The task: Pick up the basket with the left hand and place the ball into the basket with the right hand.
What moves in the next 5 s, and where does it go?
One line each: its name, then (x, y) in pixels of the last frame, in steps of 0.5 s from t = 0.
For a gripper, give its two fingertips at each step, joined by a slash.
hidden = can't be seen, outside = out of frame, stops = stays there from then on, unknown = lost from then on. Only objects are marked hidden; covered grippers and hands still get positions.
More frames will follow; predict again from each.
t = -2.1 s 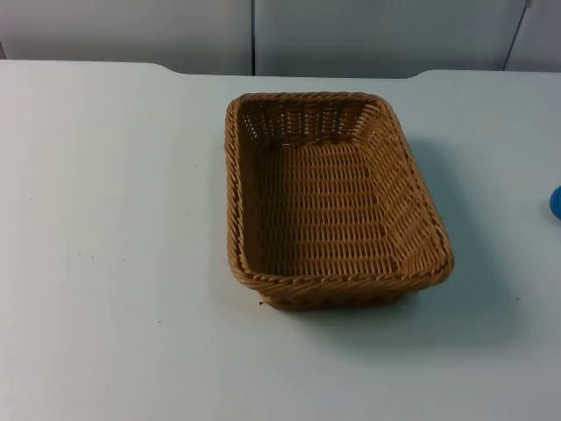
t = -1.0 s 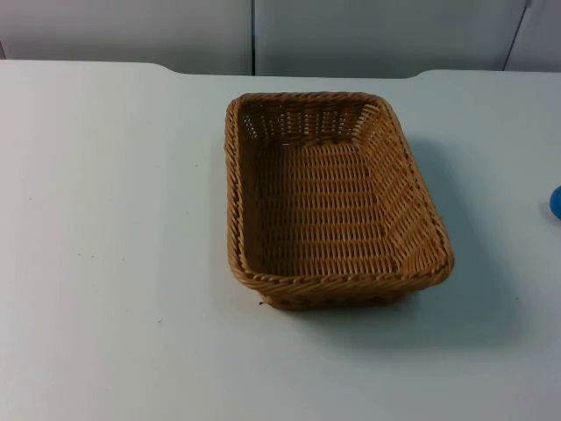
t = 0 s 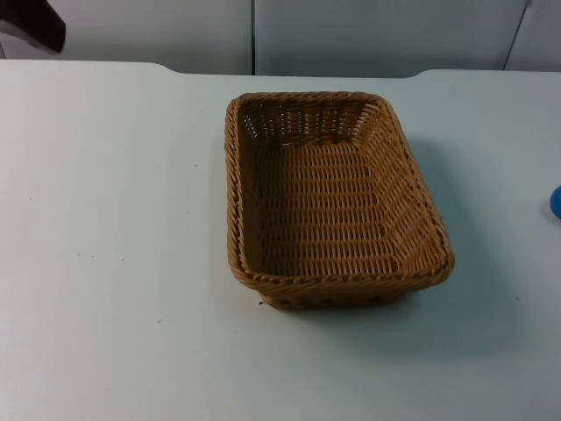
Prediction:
brown wicker basket: (332, 202) (332, 202) (332, 202) (332, 202) (336, 206) (320, 207) (289, 203) (263, 201) (254, 203) (259, 209) (257, 210)
robot's left gripper: outside/(61, 44) (111, 78)/(174, 66) (172, 153)/(228, 144) (217, 184)/(270, 175) (252, 202)/(287, 197) (270, 195)/(278, 193) (256, 173)/(264, 170) (166, 188)/(176, 184) (158, 188)/(168, 183) (161, 196)/(170, 190) (162, 196)/(171, 190)

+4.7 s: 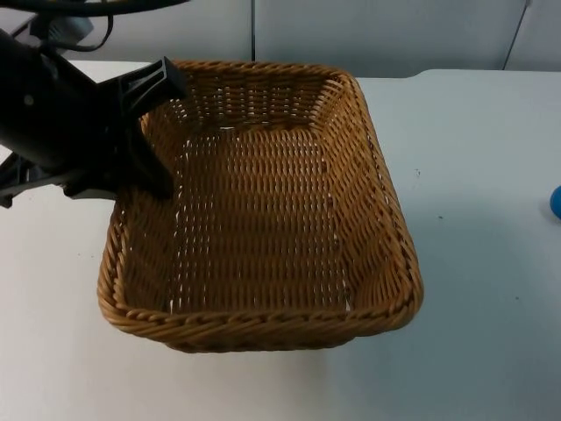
robot's right gripper: outside outside outside outside outside (546, 221)/outside (554, 219)/outside outside outside outside (298, 133)/(334, 117)

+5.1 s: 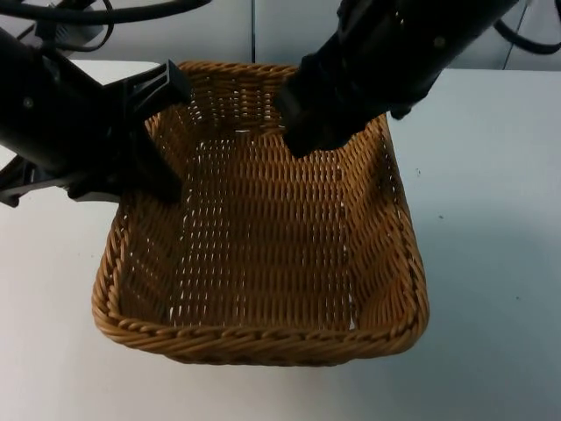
brown wicker basket: (260, 218) (260, 220) (260, 219) (261, 219) (261, 219) (260, 218) (259, 217) (258, 216) (252, 210) (260, 232) (284, 260)
blue ball: hidden hidden hidden (303, 181) (325, 180) (330, 180) (329, 180) (328, 180) (321, 177) (317, 203) (335, 231)
robot's left gripper: (168, 200)/(178, 195) (168, 200)/(178, 195) (169, 200)/(179, 195) (169, 200)/(179, 195) (169, 200)/(179, 195) (169, 200)/(179, 195) (168, 198)/(178, 193) (168, 197)/(178, 192) (166, 194)/(176, 189) (176, 221)/(185, 217) (206, 250)/(213, 246)
robot's right gripper: (292, 153)/(327, 136) (272, 177)/(307, 162) (266, 184)/(300, 169) (263, 183)/(300, 167) (254, 178)/(311, 154) (282, 127)/(340, 99) (342, 137)/(396, 99) (408, 163)/(464, 121) (413, 145)/(472, 105) (422, 125)/(483, 86) (423, 124)/(484, 86)

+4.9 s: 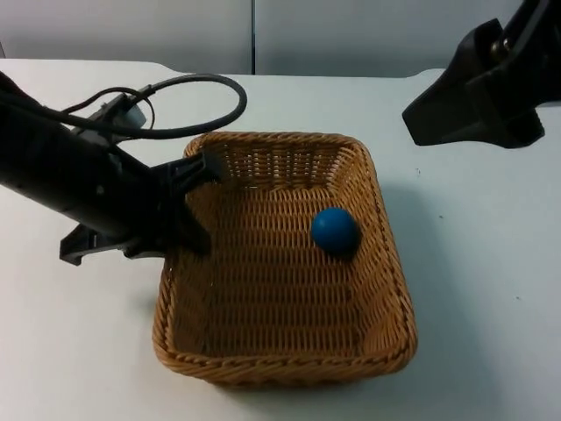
robot's left gripper: (199, 253)/(207, 249) (206, 250)/(216, 245) (199, 261)/(258, 227) (110, 183)/(178, 166) (10, 96)/(93, 91) outside outside stops
robot's right gripper: (423, 124)/(484, 86) (423, 124)/(484, 86) (422, 124)/(485, 86) (421, 120)/(483, 83) (456, 65)/(520, 27) outside outside stops

